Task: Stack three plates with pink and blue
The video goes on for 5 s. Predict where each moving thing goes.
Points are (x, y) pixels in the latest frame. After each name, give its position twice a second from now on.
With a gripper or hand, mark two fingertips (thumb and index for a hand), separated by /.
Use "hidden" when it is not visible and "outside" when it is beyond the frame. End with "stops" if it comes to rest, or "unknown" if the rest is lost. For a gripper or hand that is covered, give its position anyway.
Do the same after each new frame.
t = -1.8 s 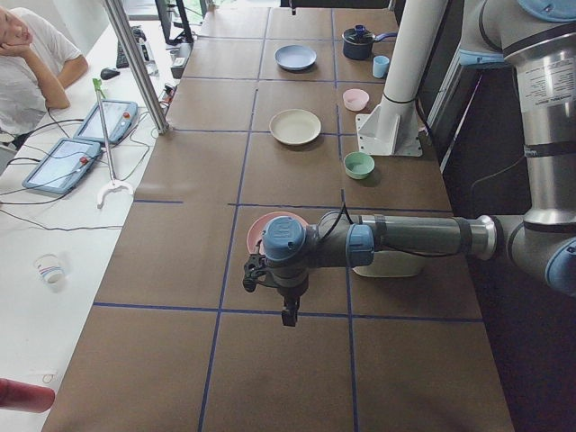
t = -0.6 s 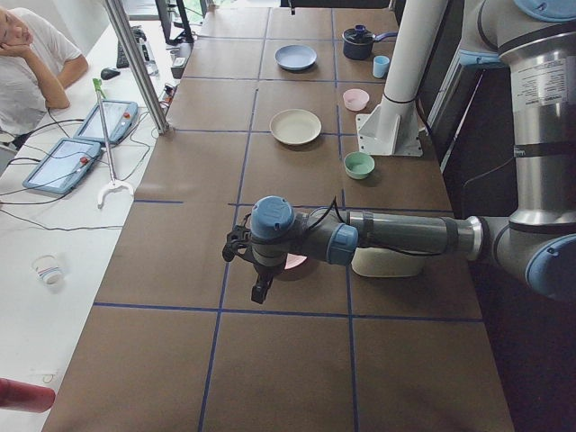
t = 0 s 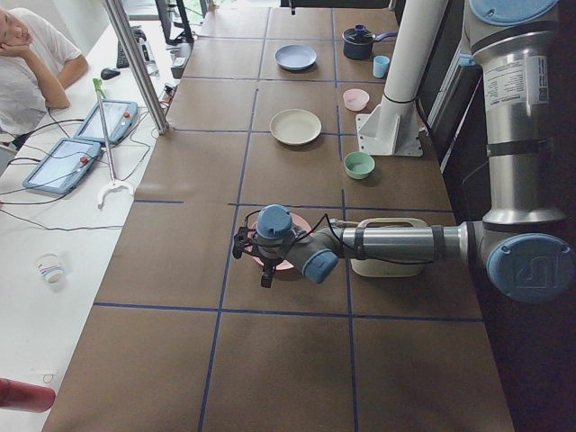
pink plate: (279, 240) (280, 240) (278, 232) (274, 207) (269, 183) (269, 149) (282, 132) (295, 126) stops
robot's left gripper: (268, 282)/(275, 255) (271, 280)/(274, 257) (274, 274)/(275, 266) (276, 266)/(276, 265) (271, 221)/(271, 219) (265, 170)/(265, 169) (287, 146)/(287, 145) (299, 143)/(299, 142) (293, 149)/(294, 136) (256, 189)/(264, 170) (251, 269)/(263, 242)

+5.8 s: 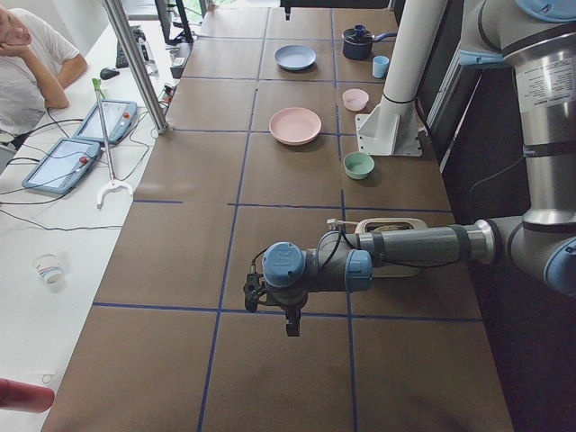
blue plate: (295, 58) (295, 58) (294, 58) (291, 59) (287, 60) (282, 69) (290, 94) (297, 119) (296, 121) stops
human hand on the left: (5, 45)/(28, 41) (5, 45)/(28, 41) (5, 45)/(28, 41) (5, 45)/(28, 41) (5, 45)/(28, 41) (5, 45)/(28, 41) (5, 45)/(28, 41) (5, 45)/(28, 41) (8, 40)/(25, 33) (10, 35)/(23, 26) (12, 30)/(20, 19)
robot's left gripper: (295, 326)/(296, 293) (299, 324)/(298, 291) (299, 323)/(298, 290) (299, 323)/(298, 290) (300, 323)/(299, 290) (300, 322)/(299, 290) (299, 320)/(299, 288) (299, 319)/(299, 287) (299, 319)/(299, 287) (298, 316)/(299, 284) (295, 308)/(303, 278)
robot's right gripper: (289, 22)/(290, 15) (288, 40)/(290, 34) (293, 52)/(294, 47) (296, 52)/(296, 51) (295, 51)/(295, 50) (285, 56)/(285, 56) (289, 83)/(289, 83) (303, 106)/(303, 106) (301, 107)/(304, 104) (281, 81)/(285, 74) (270, 44)/(270, 35)

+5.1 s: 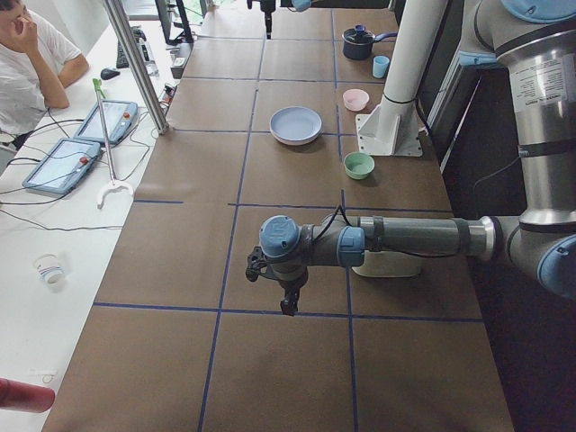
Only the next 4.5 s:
human hand on the left: (13, 30)/(20, 18) (11, 29)/(19, 18) (8, 33)/(13, 24) (11, 34)/(14, 22) (15, 35)/(16, 22) (19, 35)/(18, 24) (23, 36)/(20, 25) (40, 47)/(39, 39) (68, 68)/(72, 63) (87, 83)/(95, 79)
robot's left gripper: (295, 309)/(303, 279) (296, 327)/(304, 293) stops
robot's right gripper: (270, 41)/(269, 32) (275, 15)/(272, 7) (292, 8)/outside stops

